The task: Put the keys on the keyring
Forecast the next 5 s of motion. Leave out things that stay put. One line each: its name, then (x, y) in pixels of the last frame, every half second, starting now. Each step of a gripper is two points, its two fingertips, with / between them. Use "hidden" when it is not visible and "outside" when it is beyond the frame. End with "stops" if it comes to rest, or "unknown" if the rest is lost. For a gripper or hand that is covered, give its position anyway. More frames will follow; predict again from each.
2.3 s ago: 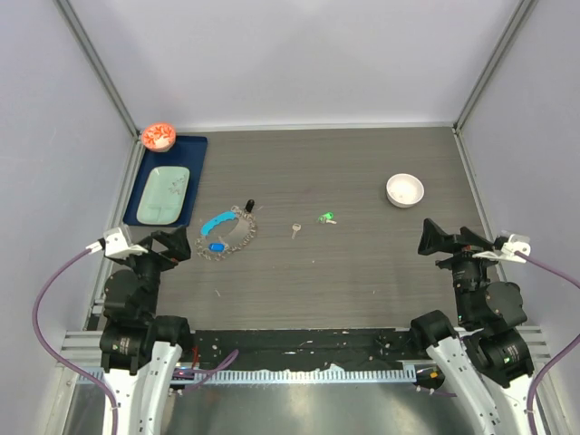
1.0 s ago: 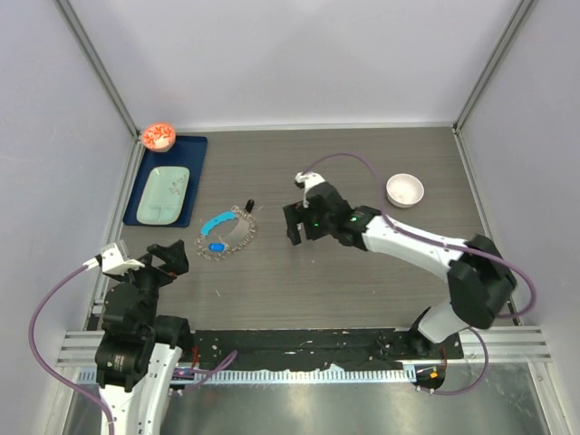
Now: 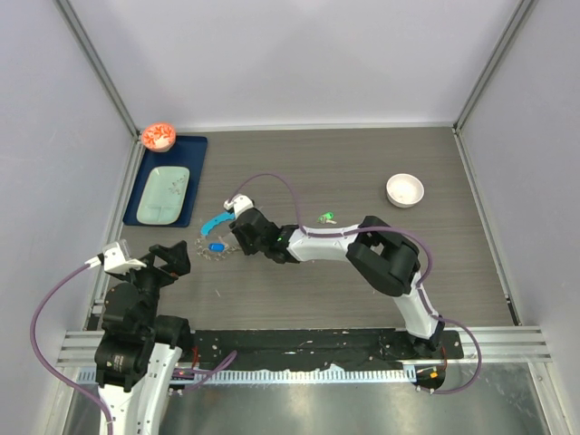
large metal keyring with blue handle: (227, 233) (227, 234) (234, 239) (243, 244) (243, 244) (244, 244) (244, 244) (244, 244) (244, 244) (241, 242) (238, 241)
robot's left gripper: (154, 252)/(183, 240) (155, 252)/(184, 241) (164, 251)/(192, 239) (195, 257)/(221, 243) (226, 245)/(251, 239) (248, 244)/(257, 243) (252, 252)/(257, 252) (254, 254)/(258, 254) (255, 256)/(255, 256) (240, 266)/(240, 266) (243, 257)/(245, 257)
robot's right gripper: (241, 242)/(247, 238) (238, 243)/(244, 238) (254, 252)/(259, 248) (267, 262)/(281, 250) (311, 230)/(333, 226) stops

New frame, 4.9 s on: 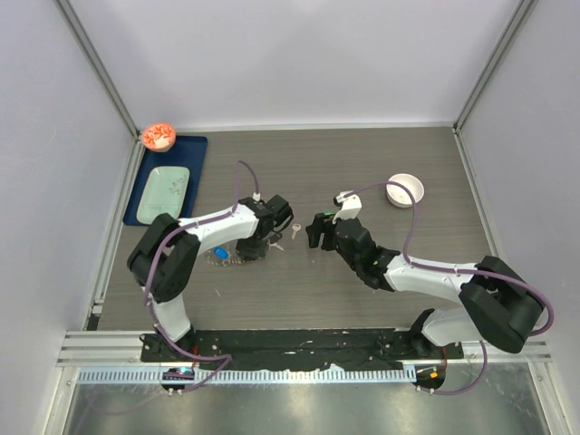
large metal keyring with blue handle: (238, 241) (238, 241) (238, 241) (239, 241) (239, 243) (239, 243) (239, 243) (239, 243) (240, 243) (255, 250) (277, 260)
robot's left gripper: (244, 258)/(245, 258) (238, 241)/(247, 242) (238, 255)/(249, 255) (233, 248)/(250, 246) (213, 257)/(242, 251) (212, 258)/(243, 252) (212, 257)/(244, 251) (213, 258)/(244, 252) (210, 259)/(241, 254) (212, 247)/(241, 249) (251, 246)/(272, 266)
robot's right gripper: (308, 228)/(329, 225) (307, 231)/(328, 227) (303, 234)/(324, 230) (285, 246)/(301, 238) (267, 256)/(276, 250) (266, 249)/(272, 245) (264, 249)/(270, 246) (266, 248)/(268, 247) (265, 248)/(266, 248) (263, 242)/(264, 242) (293, 248)/(293, 248)

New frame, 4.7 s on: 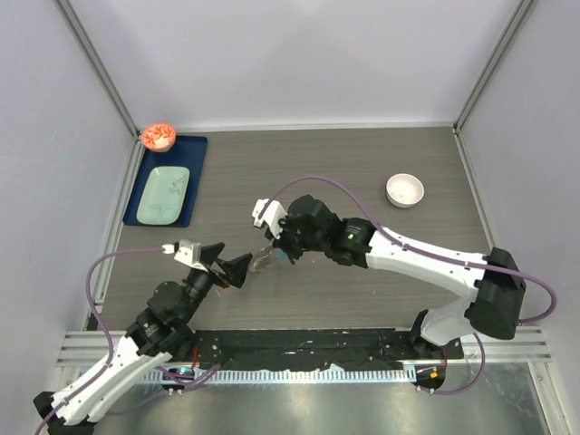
large metal keyring with blue handle: (269, 256) (285, 263) (301, 270) (317, 276) (320, 279) (318, 280) (316, 273) (303, 263) stops
robot's left gripper: (225, 244)/(250, 253) (277, 247)/(291, 273) (301, 247)/(306, 265) (313, 250)/(315, 262) (317, 254)/(318, 259) (317, 258)/(317, 258) (310, 252)/(310, 252) (304, 246)/(304, 246) (303, 243)/(303, 243) stops
robot's right gripper: (274, 243)/(274, 242) (308, 252)/(308, 251) (316, 253)/(316, 252) (318, 256)/(318, 256) (319, 257)/(319, 256) (320, 259)/(320, 258) (311, 256)/(316, 237) (316, 243)/(326, 232) (307, 243)/(314, 234) (306, 241)/(312, 233) (307, 239)/(308, 239)

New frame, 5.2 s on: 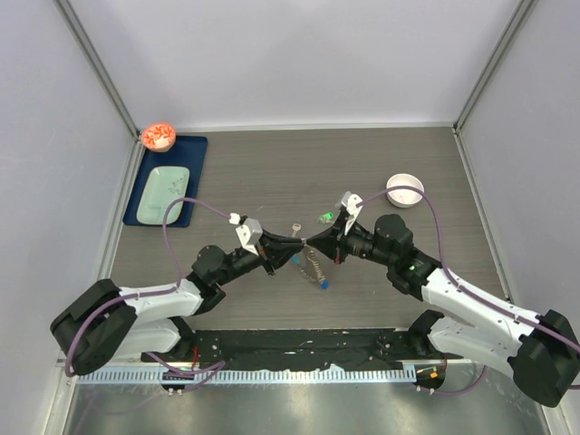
large metal keyring with blue handle: (308, 262) (305, 259) (310, 267) (312, 272) (312, 275) (312, 275) (293, 266) (271, 259) (258, 263) stops
robot's left gripper: (301, 241)/(303, 244) (295, 231)/(304, 247) (300, 242)/(306, 257) (311, 248)/(314, 259) (314, 252)/(315, 257) (315, 256)/(315, 256) (302, 250)/(302, 250) (265, 236)/(265, 236) (245, 238)/(245, 238) stops
robot's right gripper: (309, 239)/(309, 239) (312, 240)/(312, 239) (317, 249)/(317, 249) (317, 253)/(317, 253) (316, 254)/(316, 254) (316, 255)/(316, 255) (307, 249)/(324, 219) (315, 219)/(340, 205) (314, 225)/(333, 215) (318, 225)/(325, 218) (316, 227)/(319, 220)

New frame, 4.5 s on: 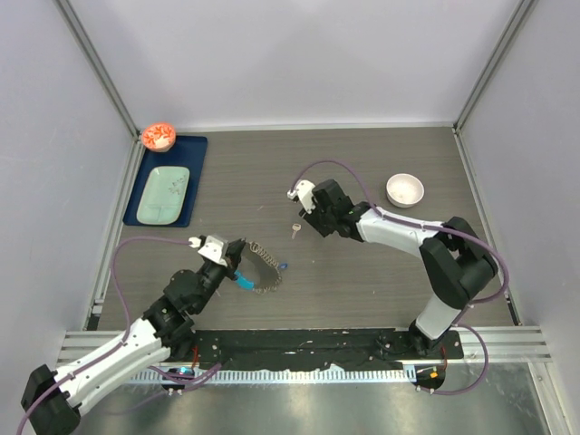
large metal keyring with blue handle: (257, 267) (257, 267) (256, 266) (256, 266) (262, 273) (271, 283) (281, 282) (291, 280) (298, 281) (303, 282) (305, 283)
key with green tag: hidden hidden hidden (326, 212) hidden hidden hidden (317, 264) (315, 271) stops
robot's left gripper: (243, 240)/(243, 240) (242, 240)/(242, 240) (242, 240)/(242, 240) (241, 240)/(241, 240) (245, 242)/(245, 242) (265, 253)/(265, 253) (283, 255)/(283, 255) (300, 264)/(300, 264) (306, 265)/(306, 265) stops
robot's right gripper: (318, 226)/(324, 218) (316, 227)/(320, 219) (319, 223)/(322, 216) (320, 219)/(320, 218) (320, 216)/(320, 216) (319, 222)/(319, 222) (317, 240)/(317, 240) (321, 260)/(321, 260) (318, 268)/(318, 268) stops

